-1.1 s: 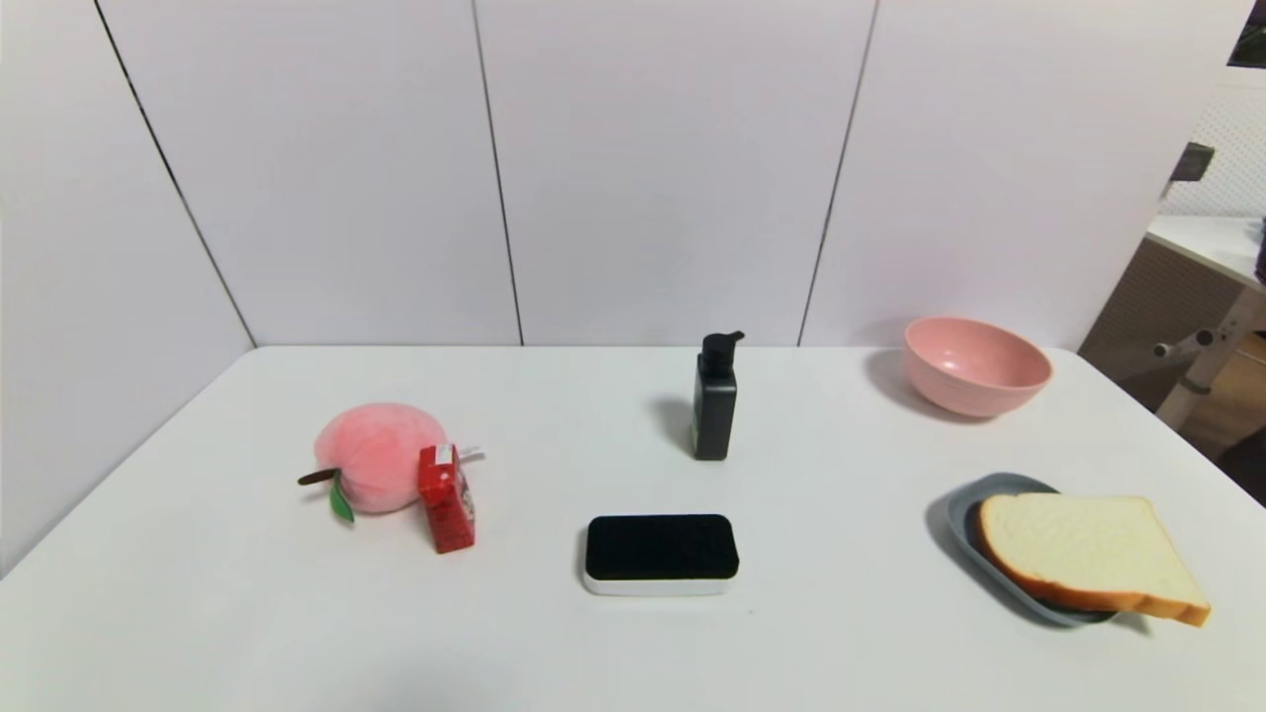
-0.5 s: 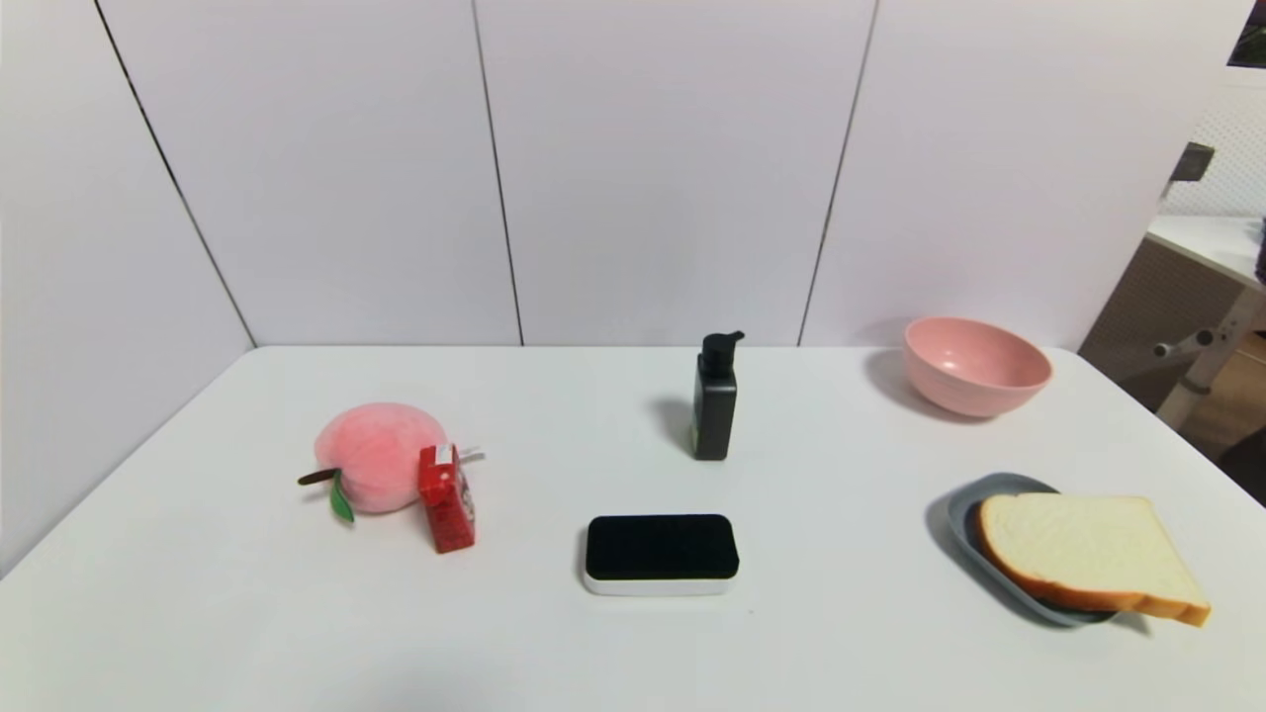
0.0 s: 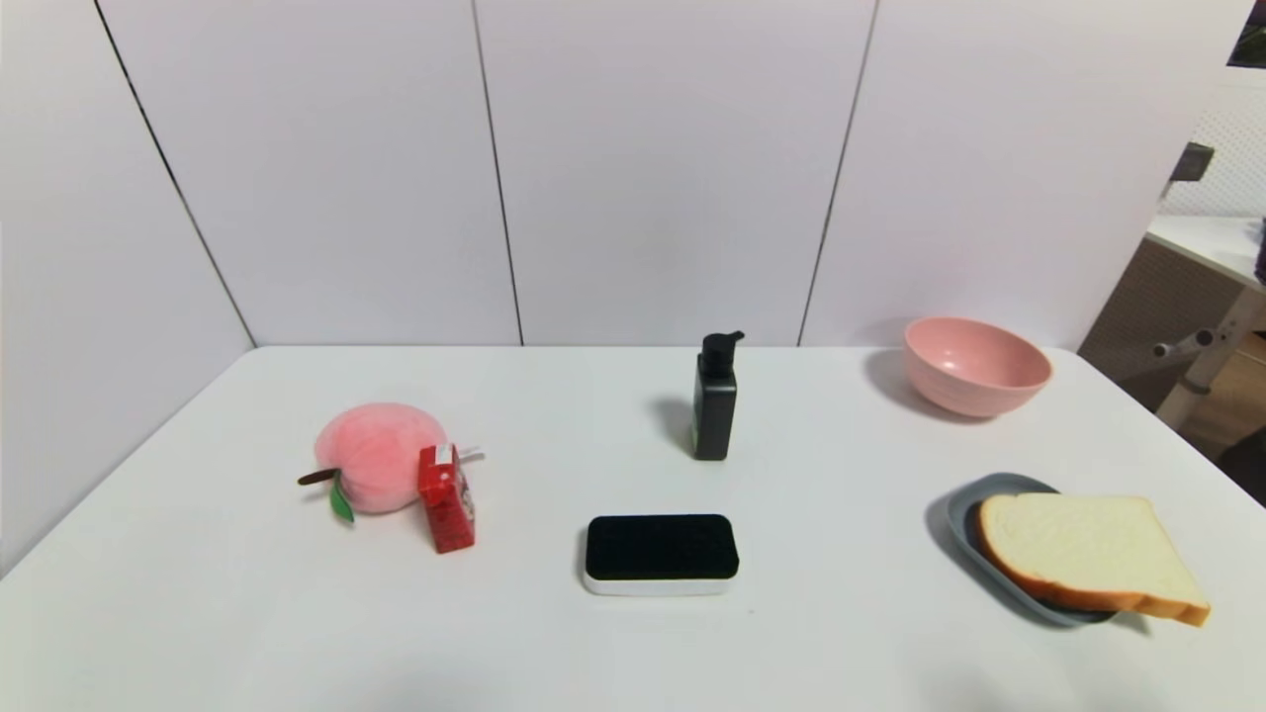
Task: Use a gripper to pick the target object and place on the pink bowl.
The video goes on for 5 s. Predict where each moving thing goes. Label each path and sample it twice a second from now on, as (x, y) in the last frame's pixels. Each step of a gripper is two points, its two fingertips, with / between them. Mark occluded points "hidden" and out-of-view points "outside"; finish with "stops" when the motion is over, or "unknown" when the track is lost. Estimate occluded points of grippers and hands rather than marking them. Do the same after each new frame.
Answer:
slice of bread: (1090, 556) (1090, 556) (1090, 556) (1090, 556) (1090, 556) (1090, 556) (1090, 556) (1094, 558) (1102, 528) (1113, 471) (1115, 410)
gray plate: (1044, 550) (1044, 550) (1044, 550) (1044, 550) (1044, 550) (1044, 550) (1045, 550) (1046, 552) (1065, 548) (1085, 545) (1089, 544)
black gripper: outside outside (1114, 362)/(1199, 386) (1124, 453)/(1231, 481) (1118, 516)/(1234, 548) (1096, 543)/(1203, 579) (1083, 536)/(1175, 571) (1103, 547)/(1143, 566) (1133, 511)/(1150, 522) (1153, 450)/(1167, 461) (1158, 386)/(1172, 398)

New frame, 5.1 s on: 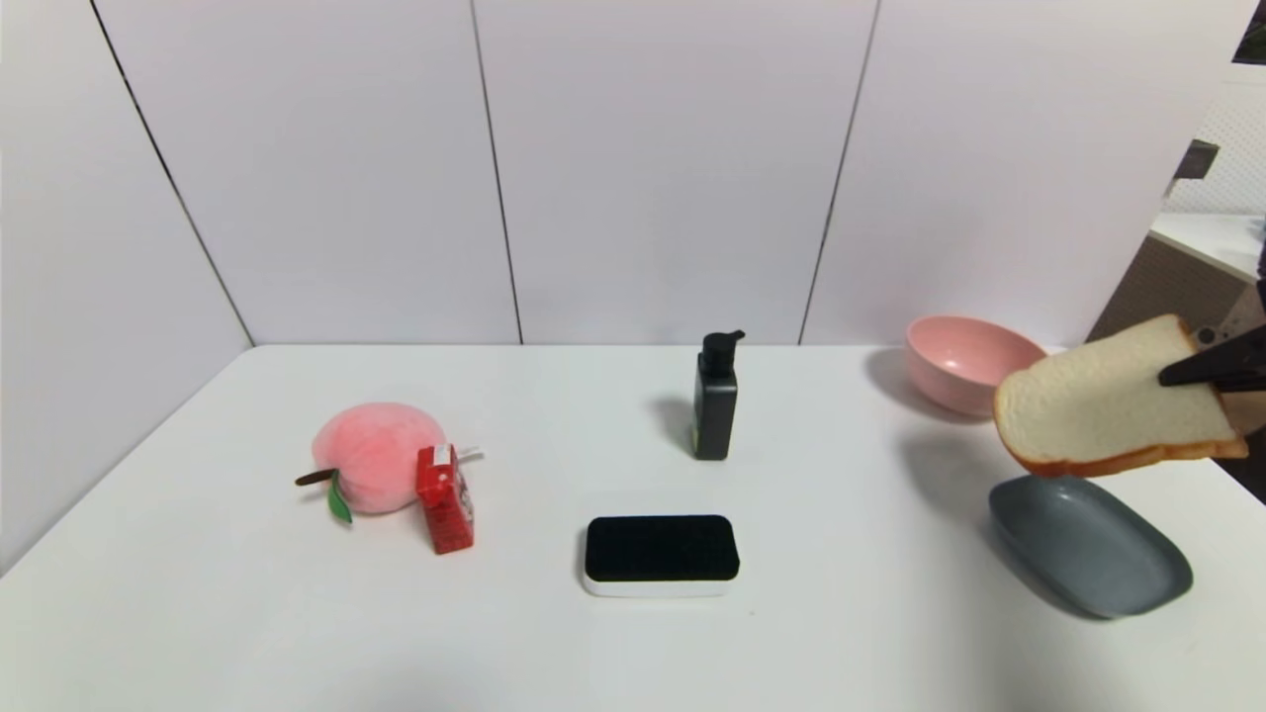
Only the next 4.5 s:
slice of bread: (1116, 401) (1090, 326) (1058, 285) (1036, 313) (955, 330) (944, 333) stops
black gripper: (1159, 378)/(1173, 390) (1129, 306)/(1142, 317) (1090, 269)/(1104, 279) (1068, 297)/(1082, 307) (1047, 293)/(1092, 314) (1081, 243)/(1138, 273) (1121, 232)/(1188, 265) (1174, 410)/(1235, 444) (1240, 639)/(1264, 682) outside

